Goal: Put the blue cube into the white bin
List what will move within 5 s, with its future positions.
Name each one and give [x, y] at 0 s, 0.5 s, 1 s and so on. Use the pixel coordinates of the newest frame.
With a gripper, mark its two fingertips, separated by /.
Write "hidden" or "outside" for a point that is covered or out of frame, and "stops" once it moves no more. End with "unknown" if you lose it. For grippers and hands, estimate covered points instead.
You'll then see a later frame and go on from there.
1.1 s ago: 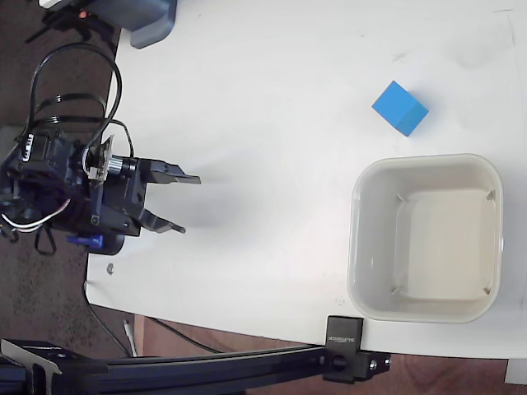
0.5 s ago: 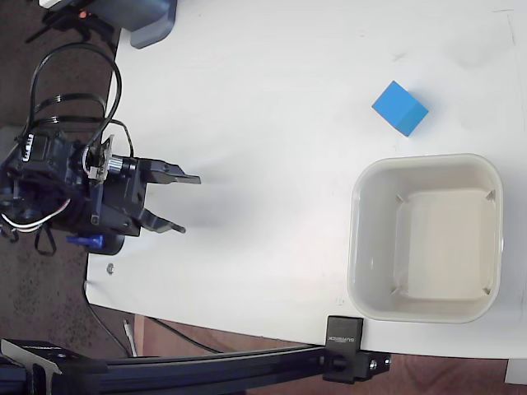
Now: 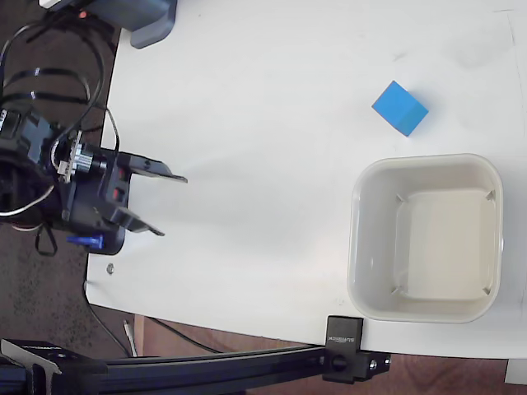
blue cube: [400, 109] [400, 109] [400, 109] [400, 109] [400, 109] [400, 109] [400, 109] [397, 107] [384, 101] [370, 157] [394, 233]
black robot gripper: [187, 180]/[164, 235] [301, 113]/[267, 167] [371, 75]/[336, 125] [395, 60]/[360, 109] [405, 73]/[369, 121] [411, 83]/[376, 129] [416, 91]/[383, 135] [417, 93]/[391, 132] [404, 86]/[380, 124] [393, 138]/[368, 186] [416, 210]/[391, 265]

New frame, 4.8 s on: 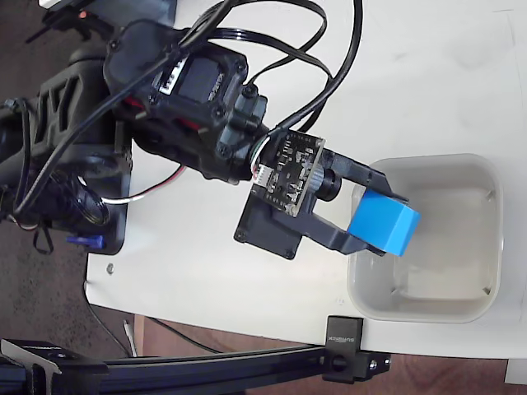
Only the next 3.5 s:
blue cube: [384, 222] [408, 249] [433, 255] [458, 261] [463, 263] stops
black robot gripper: [408, 201]/[383, 254] [427, 225]/[403, 282] [325, 207]/[303, 262] [223, 189]/[204, 241] [202, 181]/[185, 233] [201, 176]/[187, 227] stops

